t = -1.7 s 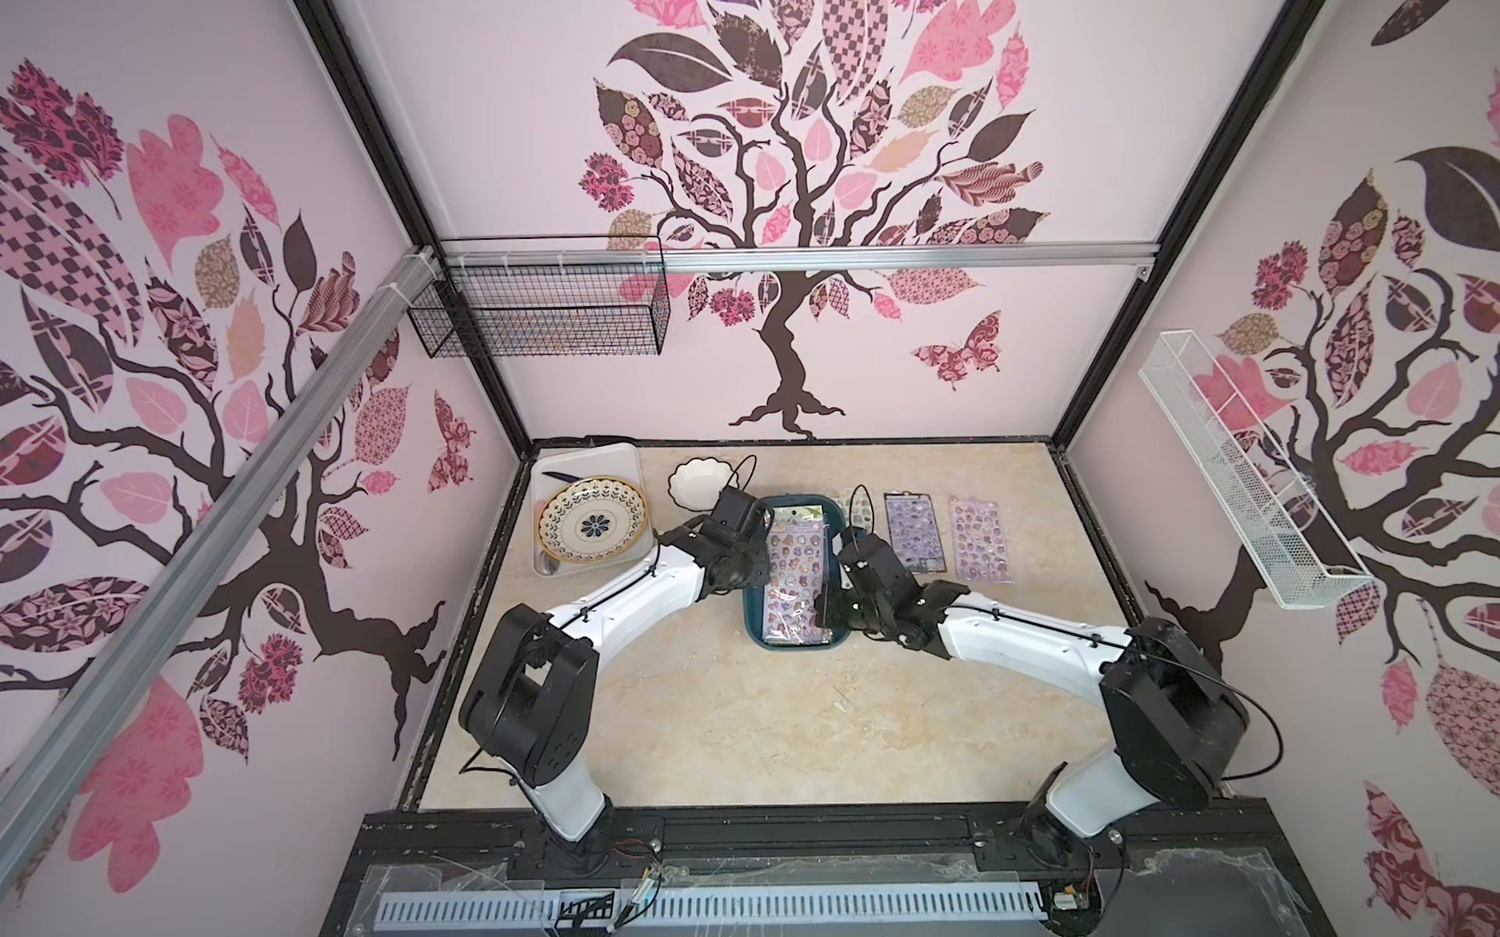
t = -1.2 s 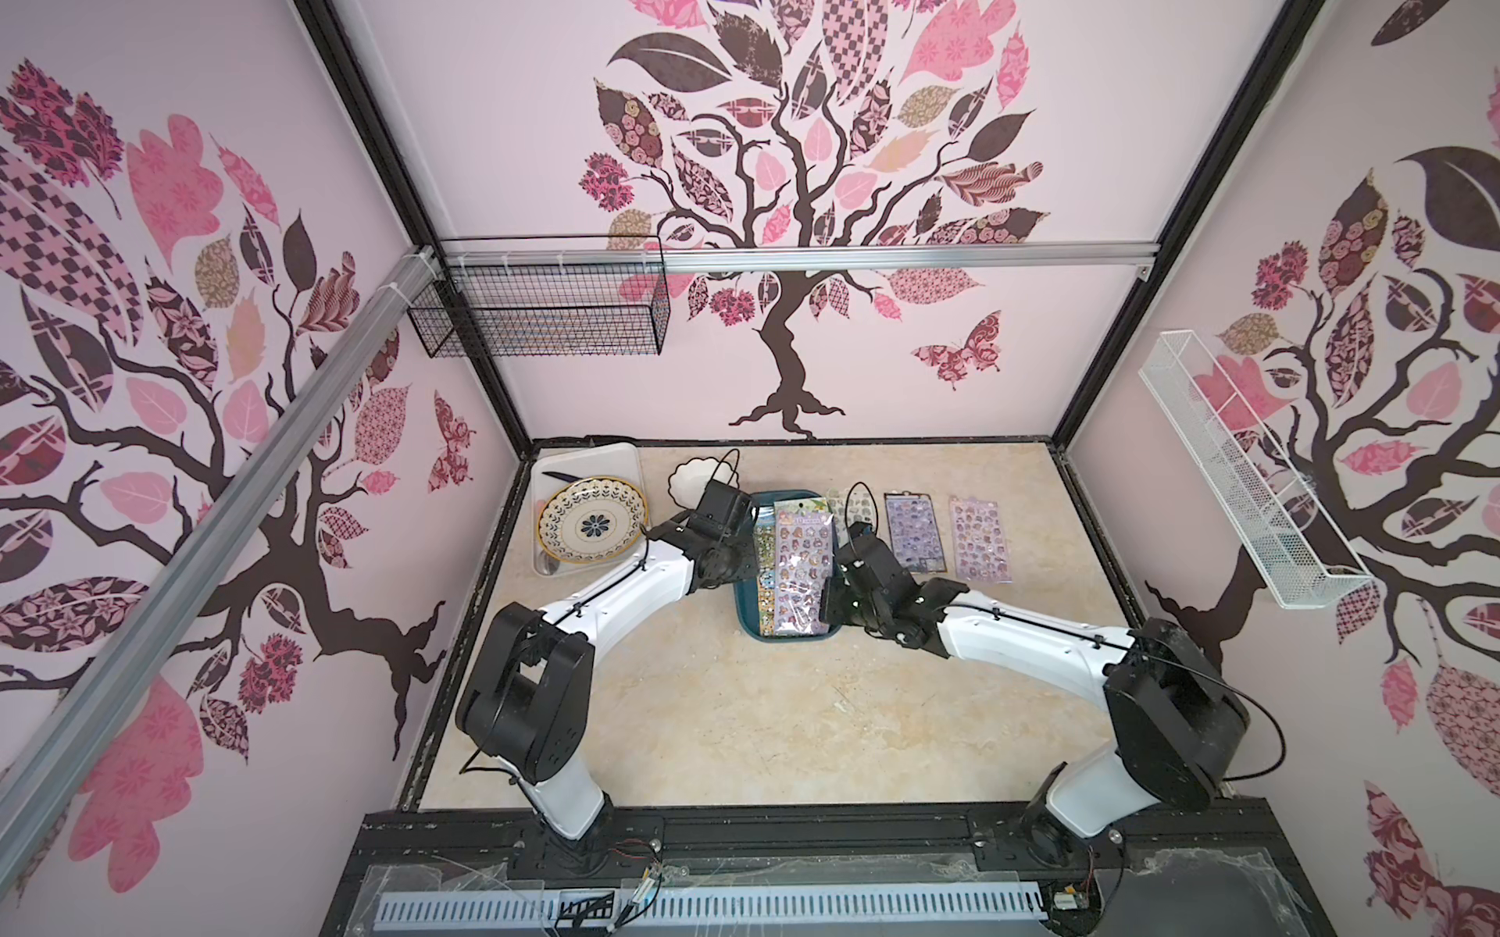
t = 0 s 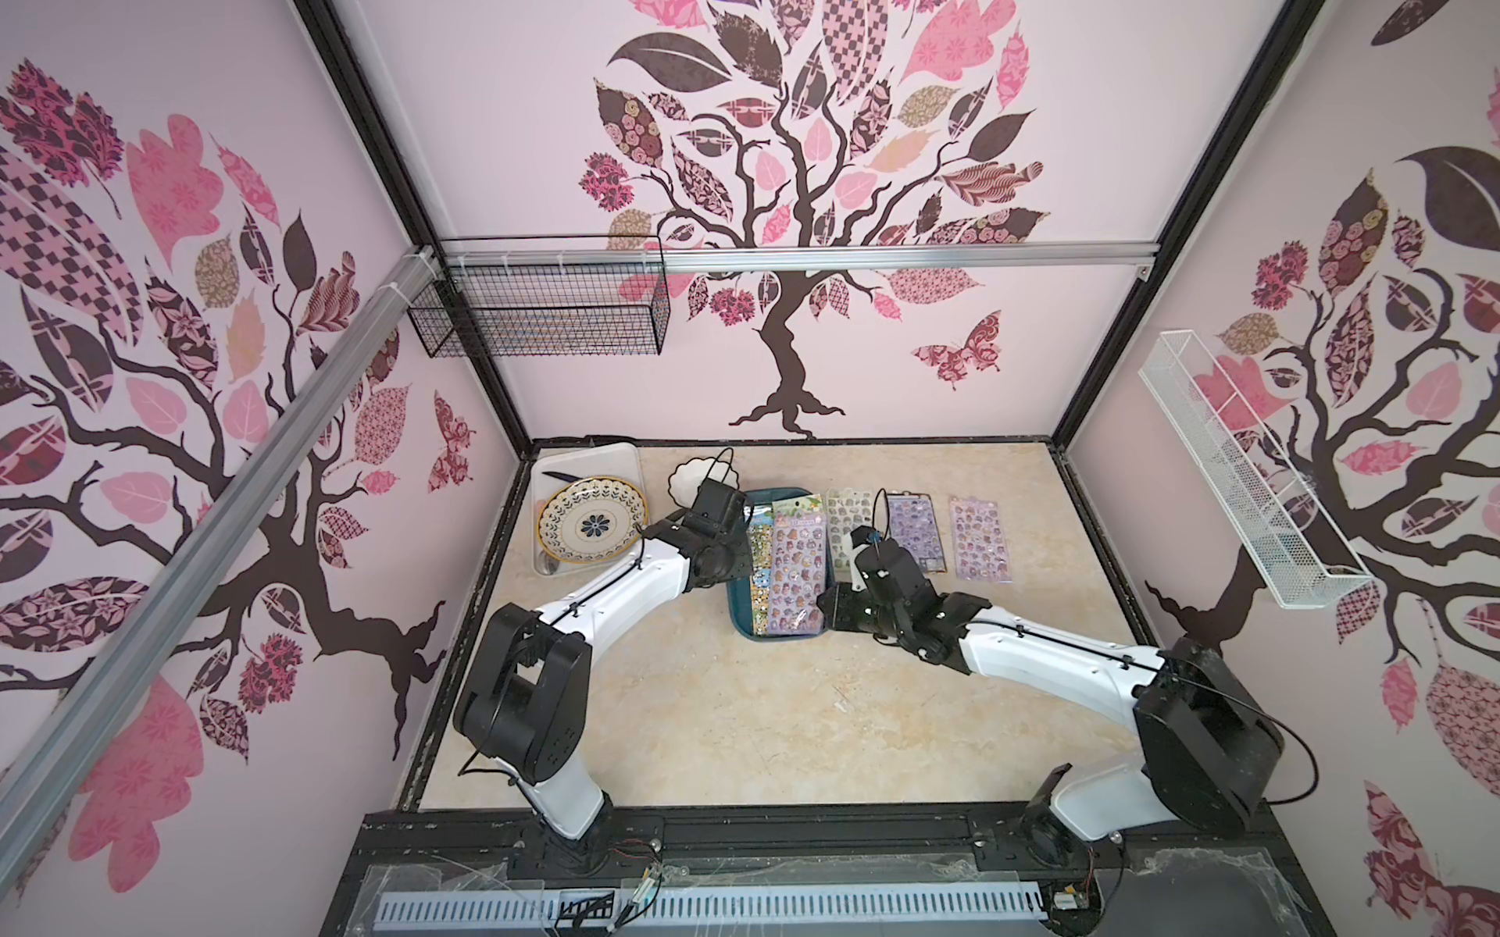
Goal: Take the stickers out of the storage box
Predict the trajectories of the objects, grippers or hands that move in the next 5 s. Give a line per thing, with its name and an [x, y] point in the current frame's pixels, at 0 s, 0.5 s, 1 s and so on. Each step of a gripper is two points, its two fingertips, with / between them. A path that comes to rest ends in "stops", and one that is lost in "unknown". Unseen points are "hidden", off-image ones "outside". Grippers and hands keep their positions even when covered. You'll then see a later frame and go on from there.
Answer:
teal storage box: [780, 565] [773, 555] [775, 552] [788, 558] [793, 561] [794, 563] [791, 565] [786, 564] [776, 558] [721, 519] [687, 504]
pink sticker sheet: [799, 569] [778, 562] [775, 559] [786, 564] [790, 566] [790, 569] [786, 573] [788, 566] [802, 546] [845, 577] [780, 658]
green sticker sheet: hidden hidden hidden hidden hidden hidden [792, 570] [787, 569] [776, 562] [724, 524] [691, 509]
left gripper: [731, 574]/[743, 574] [722, 569]/[734, 568] [724, 569]/[735, 566] [736, 573]/[748, 573] [741, 575]/[753, 575] [742, 577]/[754, 577] [741, 579]/[752, 579] [736, 577]/[748, 576] [724, 572]/[736, 569] [674, 547]/[685, 542] [642, 542]/[654, 535]
right gripper: [816, 602]/[825, 623] [816, 605]/[827, 625] [798, 574]/[814, 598] [794, 567]/[810, 587] [797, 577]/[814, 591] [796, 580]/[812, 593] [789, 579]/[801, 592] [793, 577]/[799, 584] [813, 560]/[816, 567] [854, 593]/[856, 599] [790, 667]/[792, 672]

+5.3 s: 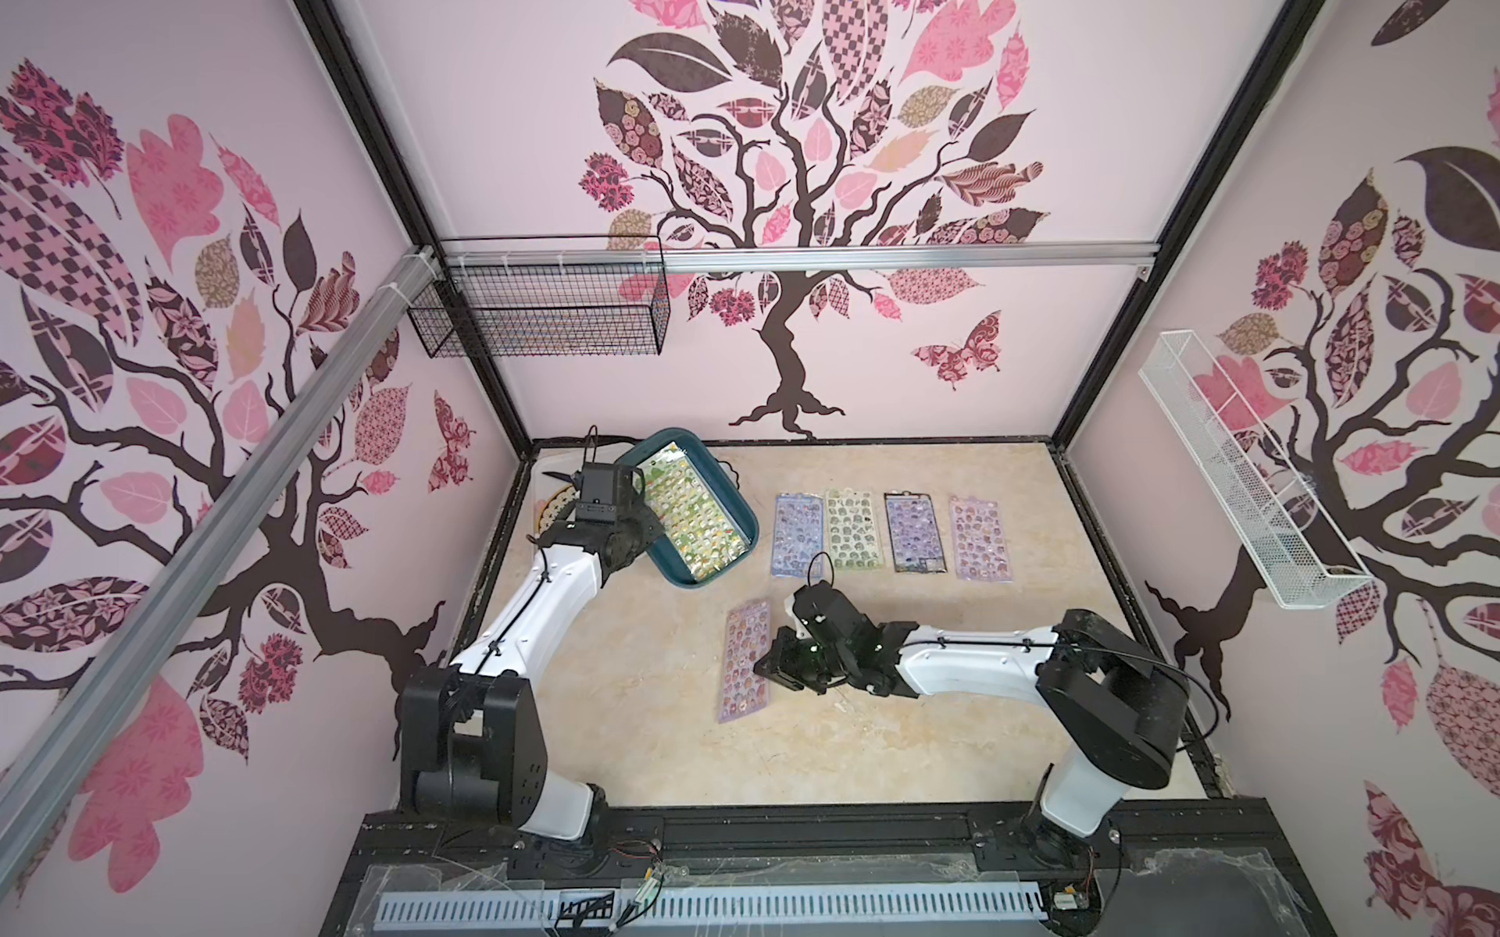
teal storage box: [687, 506] [690, 507] [698, 511] [757, 543] [805, 571] stops
green sticker sheet: [691, 511] [695, 512] [702, 515] [760, 548] [807, 575] stops
left gripper: [642, 543]/[654, 536] [645, 543]/[656, 536] [651, 545]/[662, 538] [707, 566]/[719, 563] [753, 584]/[765, 584] stops
right gripper: [752, 665]/[755, 672] [750, 670]/[758, 680] [749, 671]/[763, 683] [773, 612]/[786, 637] [797, 570]/[808, 602] [808, 591]/[819, 609] [806, 602]/[820, 614] stops

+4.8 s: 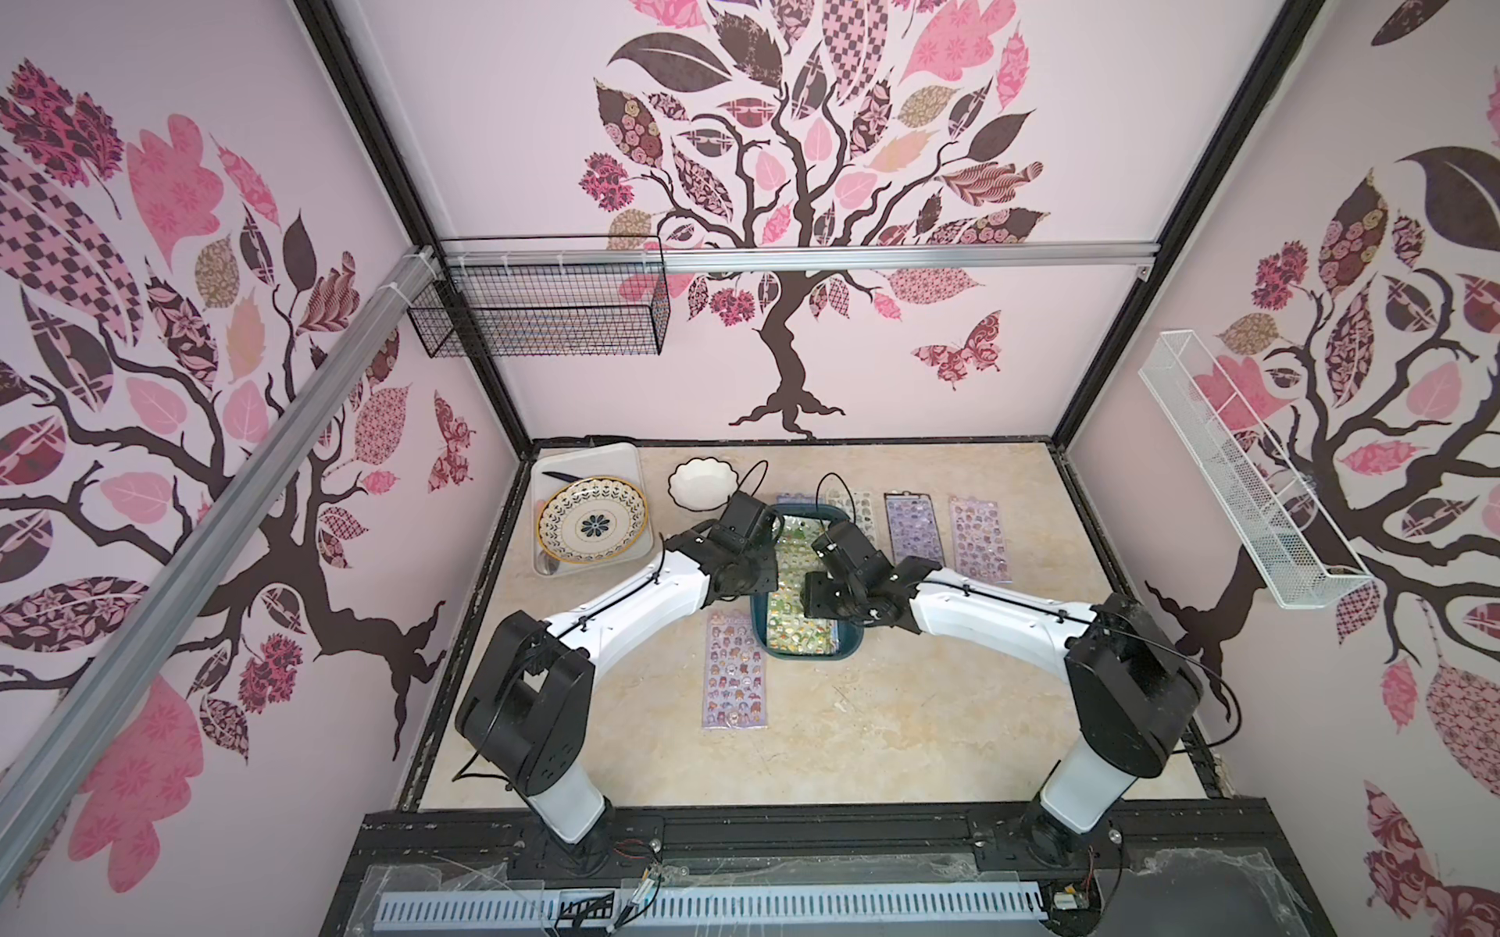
teal storage box: [806, 581] [804, 575] [804, 569] [807, 567] [806, 569] [801, 571] [797, 568] [795, 569] [787, 566] [773, 554] [771, 545]
green sticker sheet: [802, 586] [800, 582] [803, 574] [807, 570] [802, 573] [792, 574] [788, 572] [807, 573] [825, 572] [850, 582] [858, 579]
multicoloured sticker sheet: hidden hidden hidden hidden hidden hidden hidden hidden [811, 567] [782, 557] [771, 549]
left gripper: [757, 590]/[769, 590] [753, 587]/[765, 587] [752, 582]/[764, 582] [756, 581]/[768, 581] [756, 582]/[767, 582] [752, 582]/[764, 582] [746, 581]/[758, 581] [743, 581]/[755, 581] [736, 577]/[748, 577] [722, 569]/[733, 568] [719, 562]/[731, 559]
right gripper: [802, 602]/[816, 616] [794, 596]/[808, 614] [797, 602]/[811, 621] [803, 603]/[818, 616] [806, 605]/[819, 618] [809, 601]/[818, 618] [810, 593]/[820, 611] [830, 600]/[833, 609] [848, 606]/[851, 613] [875, 614]/[878, 621] [880, 602]/[882, 609]

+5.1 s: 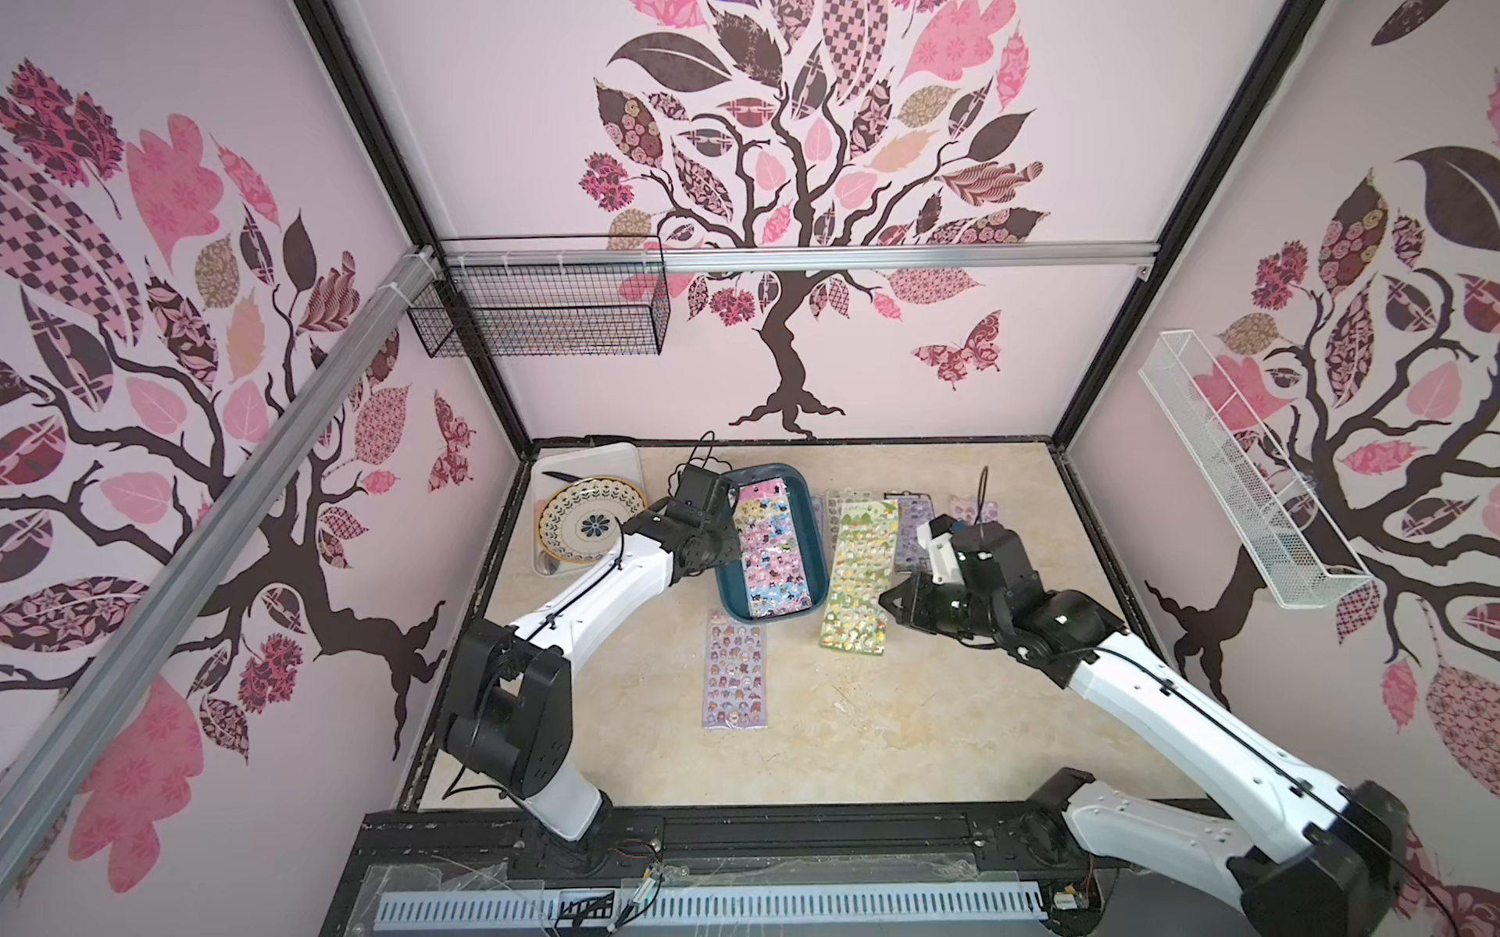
teal storage box: [771, 543] [787, 556] [795, 560] stops
green sticker sheet: [858, 576] [830, 545] [793, 565] stops
left gripper: [720, 560]/[731, 558] [736, 570]/[747, 568] [743, 574]/[755, 574] stops
right gripper: [879, 597]/[881, 604] [849, 567]/[852, 574] [809, 584]/[814, 591] [817, 592]/[828, 607] [835, 590]/[844, 605] [850, 588]/[857, 604] [841, 585]/[848, 602] [805, 576]/[816, 594] stops

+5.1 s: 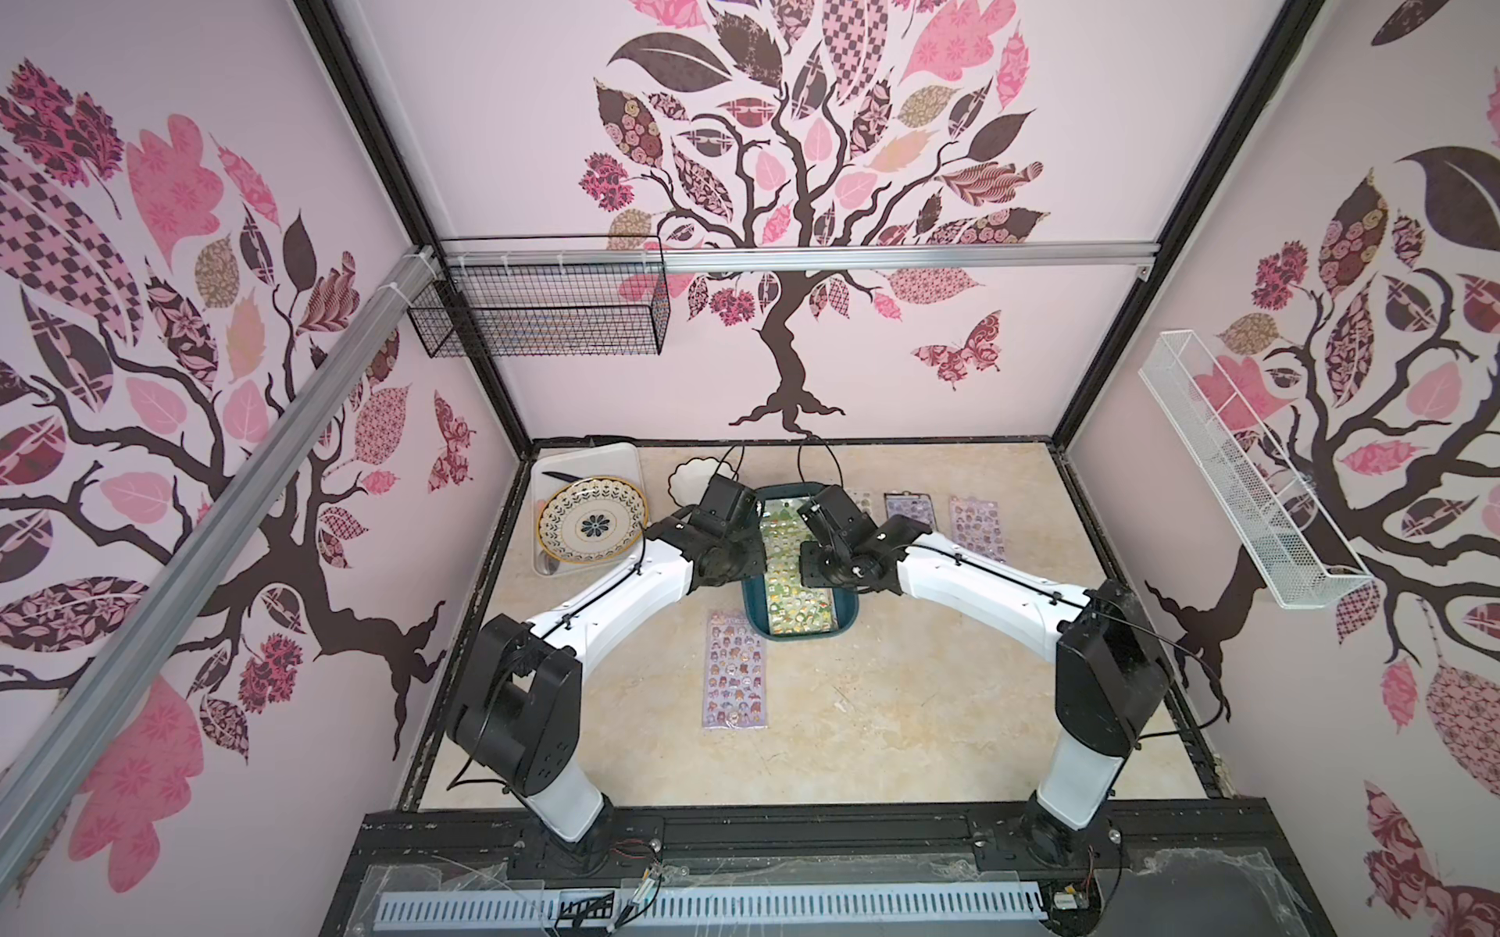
teal storage box: [799, 562] [795, 565] [793, 566] [797, 562] [798, 561] [795, 565] [794, 563] [789, 558] [780, 554] [742, 533] [738, 529]
green sticker sheet: [797, 567] [790, 569] [785, 573] [793, 566] [794, 565] [785, 570] [786, 570] [796, 570] [822, 579] [835, 645] [816, 658]
tan and blue sticker sheet: hidden hidden hidden hidden hidden hidden hidden [790, 565] [782, 561] [738, 538] [733, 534]
left gripper: [748, 574]/[759, 574] [743, 576]/[755, 576] [742, 578]/[753, 578] [746, 574]/[757, 574] [747, 574]/[758, 574] [743, 576]/[755, 576] [743, 575]/[755, 575] [739, 573]/[751, 572] [729, 570]/[740, 568] [690, 553]/[702, 549] [686, 550]/[698, 546]
right gripper: [802, 576]/[816, 588] [797, 579]/[809, 590] [787, 586]/[796, 595] [802, 597]/[814, 611] [801, 597]/[812, 609] [787, 598]/[798, 609] [791, 597]/[797, 604] [808, 594]/[812, 601] [840, 605]/[844, 612] [854, 665]/[857, 670] [836, 677]/[841, 681]

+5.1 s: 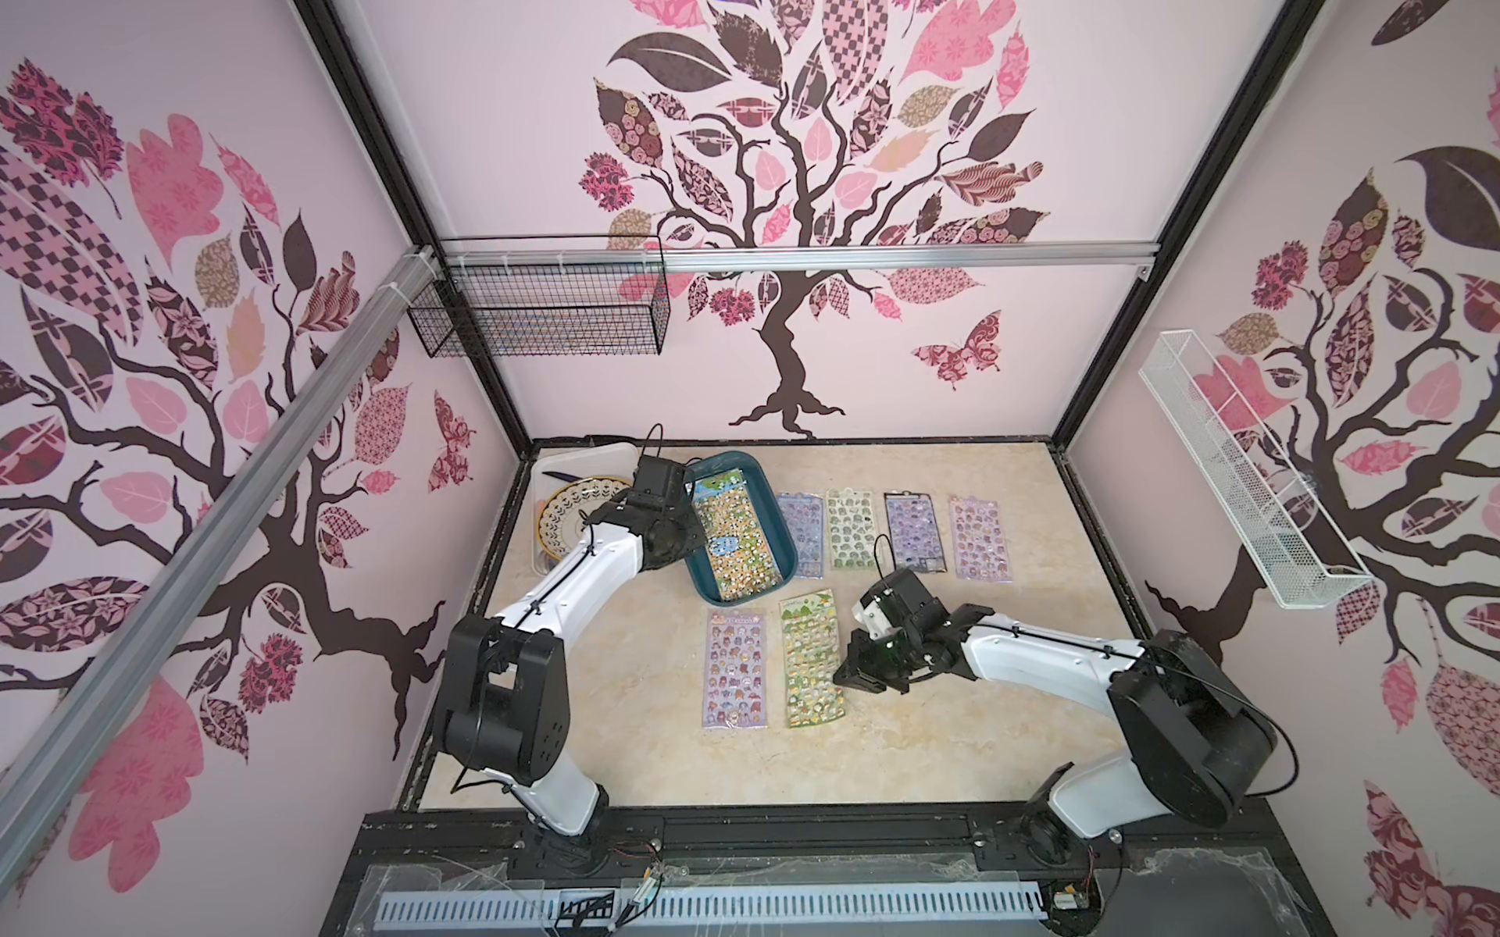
teal storage box: [738, 529] [742, 528] [758, 535] [808, 565] stops
tan and blue sticker sheet: [734, 534] [739, 534] [756, 542] [808, 572] stops
left gripper: [687, 550]/[698, 546] [690, 549]/[702, 545] [706, 554]/[718, 550] [756, 580]/[768, 580] stops
right gripper: [832, 677]/[837, 682] [838, 673]/[847, 680] [841, 651]/[854, 666] [828, 577]/[843, 613] [819, 591]/[829, 611] [815, 593]/[826, 610] stops

